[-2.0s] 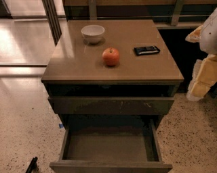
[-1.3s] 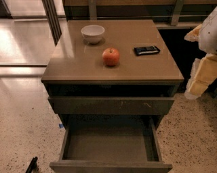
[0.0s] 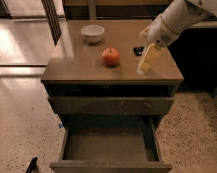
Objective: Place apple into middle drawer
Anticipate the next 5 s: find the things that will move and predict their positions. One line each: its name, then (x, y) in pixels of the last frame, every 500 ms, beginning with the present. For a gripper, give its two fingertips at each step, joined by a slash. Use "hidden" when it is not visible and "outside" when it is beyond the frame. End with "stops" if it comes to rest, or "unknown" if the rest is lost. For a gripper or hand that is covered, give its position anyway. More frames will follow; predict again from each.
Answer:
robot gripper: (140, 73)/(140, 35) (126, 69)/(125, 34) (123, 70)/(122, 36) (123, 71)/(122, 37) (120, 71)/(120, 39) (117, 71)/(117, 41) (114, 71)/(114, 43) (111, 72)/(112, 47) (110, 71)/(111, 50) (109, 69)/(110, 52) (111, 69)/(111, 54)

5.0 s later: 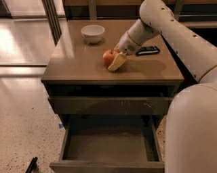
red apple: (112, 59) (121, 61) (132, 66) (141, 77) (142, 83) (141, 90) (144, 109) (141, 129) (135, 137) (128, 145) (125, 145)
robot gripper: (111, 69)/(111, 54) (119, 72)/(120, 56) (129, 79)/(132, 60) (135, 90)/(141, 70) (137, 96)/(142, 76) (135, 103)/(141, 84) (137, 120)/(144, 103) (135, 141)/(142, 124) (129, 148)/(135, 133) (124, 155)/(128, 141) (121, 154)/(124, 141)

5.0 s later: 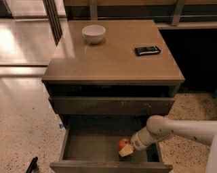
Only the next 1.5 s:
robot gripper: (121, 154)/(124, 141) (121, 154)/(124, 141) (121, 154)/(124, 141) (118, 157)/(131, 137)

